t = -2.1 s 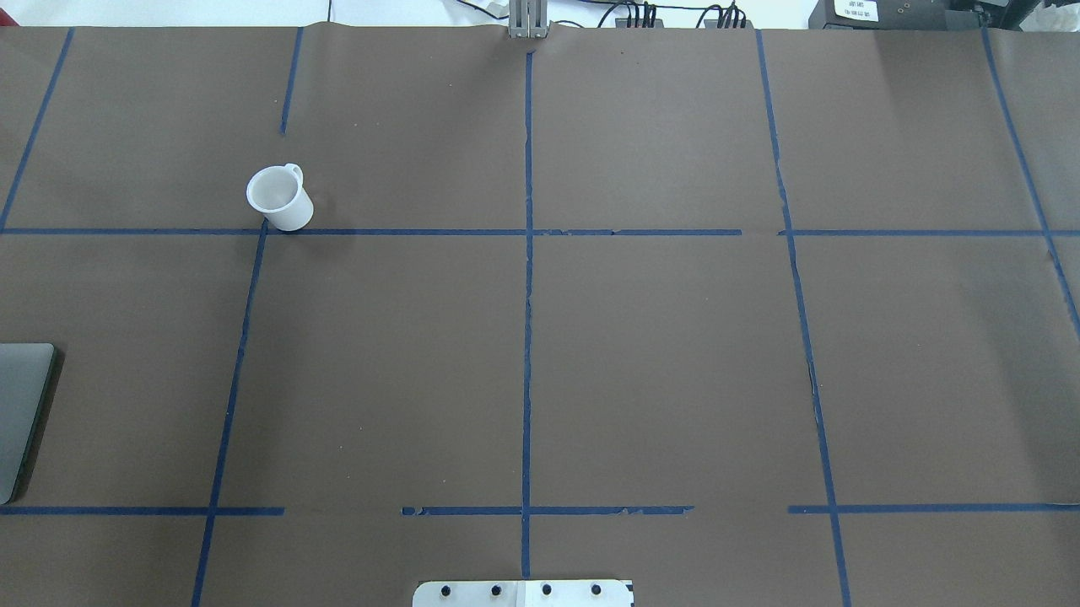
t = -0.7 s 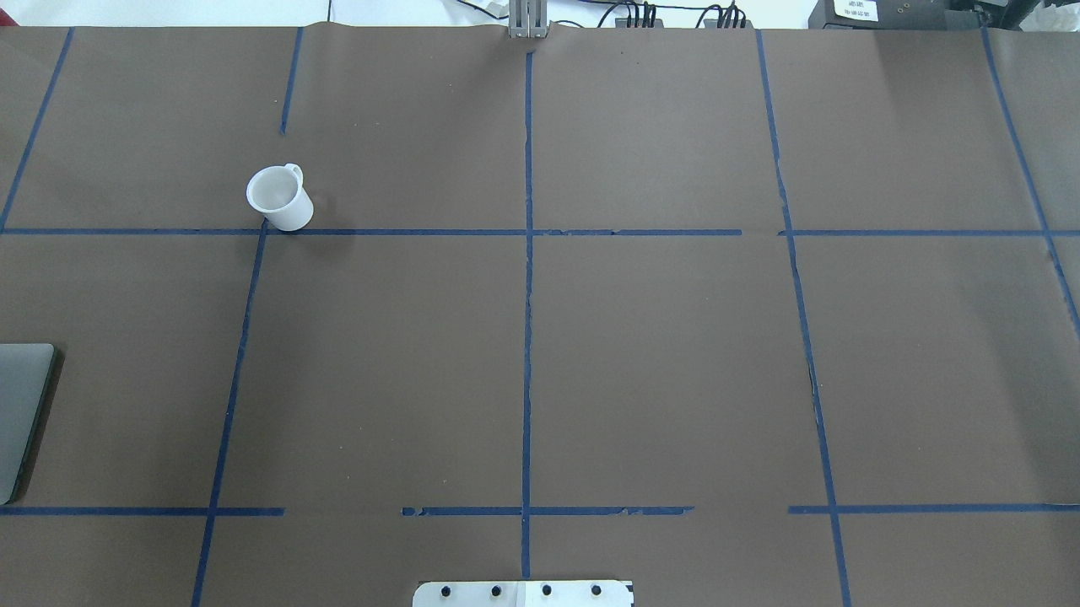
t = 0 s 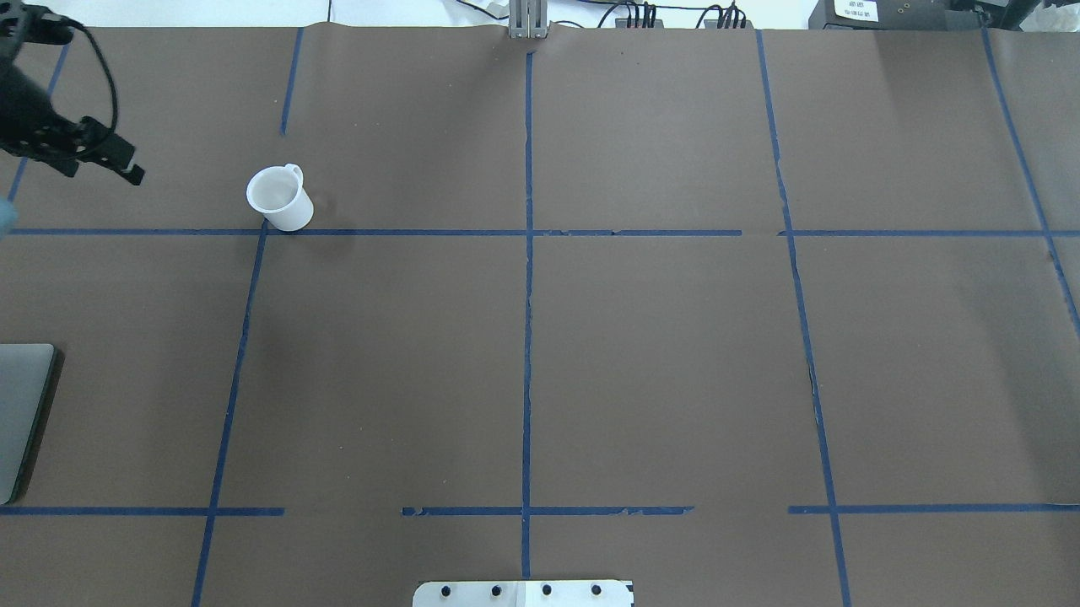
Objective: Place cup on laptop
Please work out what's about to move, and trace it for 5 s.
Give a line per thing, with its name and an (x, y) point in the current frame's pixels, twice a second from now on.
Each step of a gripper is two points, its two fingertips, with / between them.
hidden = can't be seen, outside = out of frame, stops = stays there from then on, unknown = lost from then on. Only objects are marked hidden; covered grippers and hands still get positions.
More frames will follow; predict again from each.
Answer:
white cup: (280, 197) (280, 197) (280, 197) (280, 197) (280, 197) (276, 203) (199, 206) (103, 266) hidden hidden hidden
robot's left gripper: (75, 171)/(133, 178) (195, 145)/(252, 150) (252, 148)/(303, 153) (269, 166)/(315, 171) (279, 178)/(318, 183) (294, 183)/(303, 184) (220, 180)/(229, 181) (52, 274)/(63, 274) outside outside outside

